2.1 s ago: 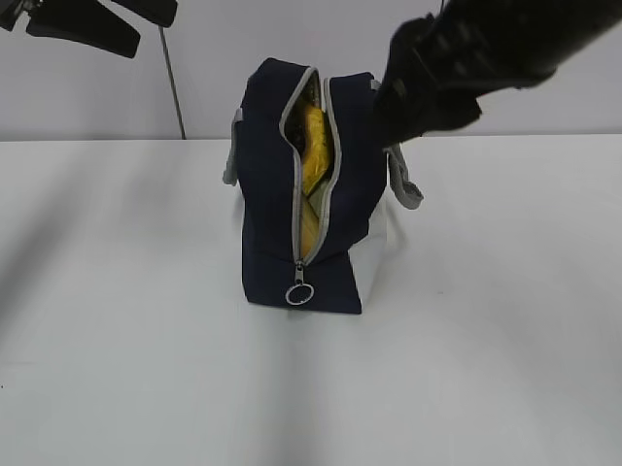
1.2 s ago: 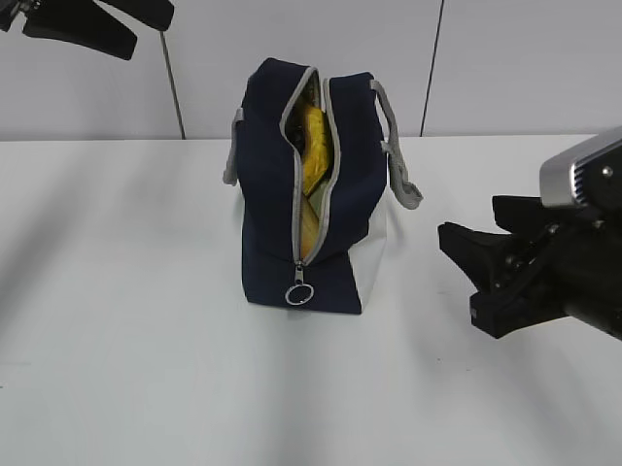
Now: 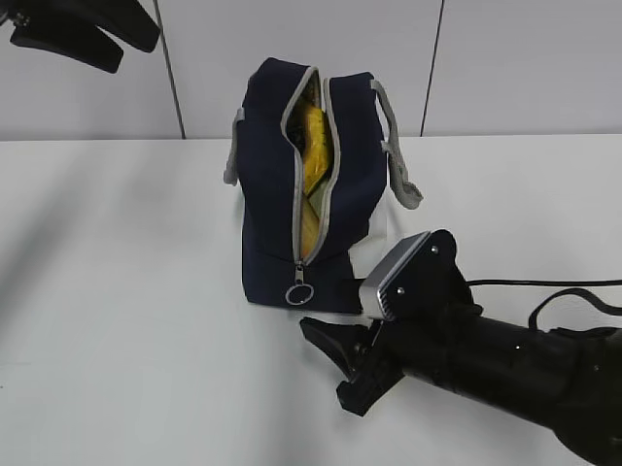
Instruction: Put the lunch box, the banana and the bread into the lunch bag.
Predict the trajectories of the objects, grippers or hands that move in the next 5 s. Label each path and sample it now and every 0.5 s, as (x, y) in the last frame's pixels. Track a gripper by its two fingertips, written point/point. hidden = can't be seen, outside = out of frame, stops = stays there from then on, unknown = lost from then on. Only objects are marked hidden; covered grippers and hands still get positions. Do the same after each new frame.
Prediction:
navy and white lunch bag: (311, 189) (311, 189) (311, 189) (311, 189) (314, 187) (312, 188) (312, 188) (312, 188) (311, 190) (307, 197) (304, 200)
robot's right gripper: (308, 328)/(336, 292) (293, 333)/(320, 299) (283, 332)/(310, 301) (273, 310)/(300, 281) (286, 293)/(307, 276) (297, 293)/(307, 284) (298, 294)/(298, 294) (299, 278)/(299, 278) (290, 258)/(290, 258) (280, 241)/(280, 241) (276, 216)/(276, 216)

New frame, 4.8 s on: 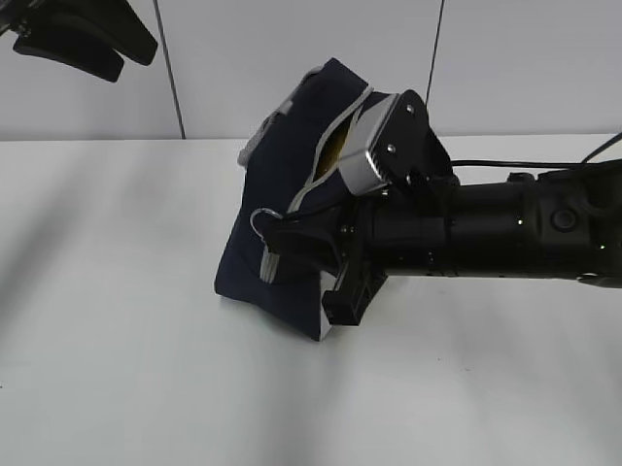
navy and white lunch bag: (305, 202) (301, 197) (300, 191) (301, 179) (301, 174) (302, 173) (303, 173) (303, 173) stops
robot's left gripper: (121, 70)/(148, 56) (121, 70)/(148, 56) (122, 68)/(149, 55) (157, 80)/(179, 67) (192, 91)/(207, 87) (209, 100)/(222, 98) (237, 126)/(246, 126) (244, 122)/(244, 122) stops
robot's right gripper: (272, 234)/(272, 233) (276, 170)/(276, 169) (280, 109)/(281, 109) (295, 66)/(295, 66) (294, 55)/(294, 55) (295, 55)/(295, 55) (295, 55)/(295, 55) (294, 54)/(295, 54) (294, 36)/(294, 36) (326, 19)/(326, 19) (317, 4)/(318, 4)

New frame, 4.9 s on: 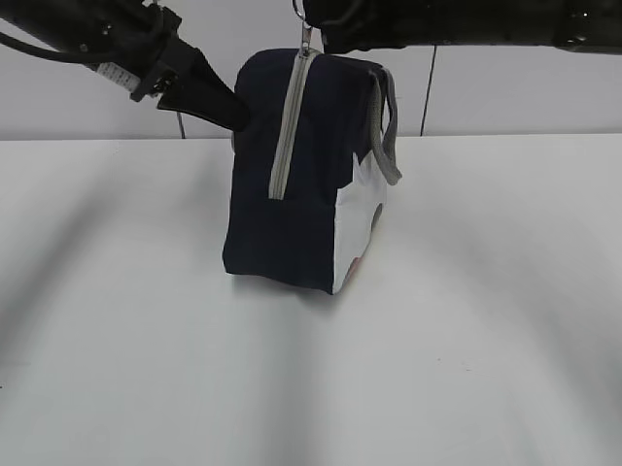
navy and white lunch bag: (307, 170) (304, 170) (303, 171) (303, 173) (300, 186) (302, 194) (311, 194) (320, 193) (323, 195) (318, 200) (305, 205)
robot's left gripper: (245, 123)/(245, 123) (238, 132)/(238, 132) (236, 134)/(236, 134) (235, 135)/(236, 135) (231, 157)/(231, 157) (239, 173)/(239, 173) (252, 175)/(252, 175) (267, 170)/(267, 170) (287, 164)/(288, 164) (274, 116)/(295, 107) (259, 26)/(285, 7)
robot's right gripper: (322, 7)/(322, 7) (307, 3)/(307, 3) (326, 6)/(326, 6) (338, 16)/(338, 16) (351, 39)/(351, 39) (361, 52)/(361, 52) (363, 50)/(363, 50) (356, 62)/(356, 62) (348, 71)/(348, 71) (348, 73)/(348, 73) (349, 58)/(349, 58)

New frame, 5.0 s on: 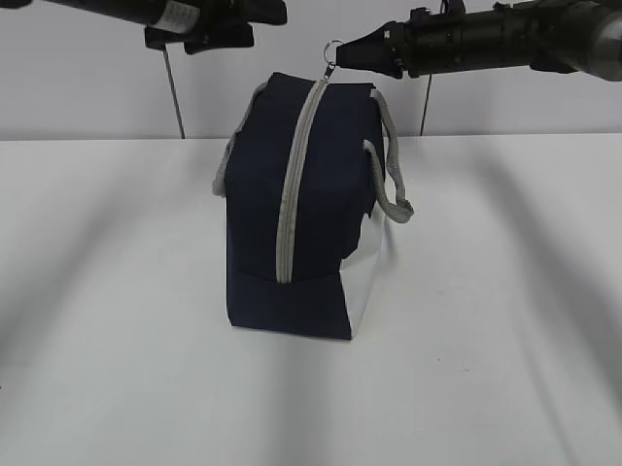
navy and white lunch bag: (304, 205) (304, 205) (304, 205) (305, 206) (309, 197) (315, 191) (320, 192) (322, 195) (321, 196) (311, 198) (308, 199)
robot's left gripper: (261, 34)/(286, 15) (266, 72)/(288, 54) (278, 83)/(297, 68) (293, 81)/(294, 80) (297, 71)/(298, 71) (307, 67)/(308, 66) (315, 60)/(316, 60) (314, 65)/(315, 65) (314, 63)/(315, 63) (258, 45)/(285, 30) (221, 69)/(250, 57)
robot's right gripper: (349, 58)/(349, 58) (348, 57)/(348, 57) (348, 57)/(348, 57) (348, 56)/(348, 56) (350, 41)/(350, 41) (351, 41)/(351, 41) (349, 57)/(349, 57) (347, 87)/(347, 87) (344, 85)/(347, 88) (337, 38)/(352, 50) (338, 49)/(356, 57)

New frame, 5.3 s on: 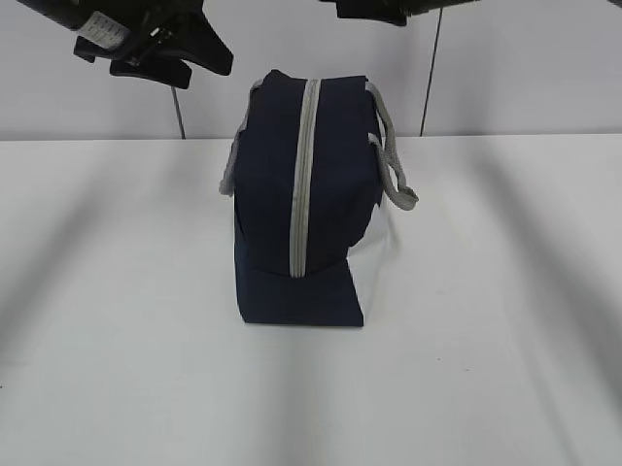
robot's left gripper: (197, 78)/(229, 66) (146, 98)/(178, 89) (43, 106)/(83, 101) outside outside stops
robot's right gripper: outside/(345, 4) outside (380, 69)/(424, 65) (390, 124)/(440, 109) (419, 142)/(470, 125) (440, 154)/(494, 136) (479, 184)/(535, 163) (516, 231)/(574, 206) (530, 298)/(579, 258) outside outside

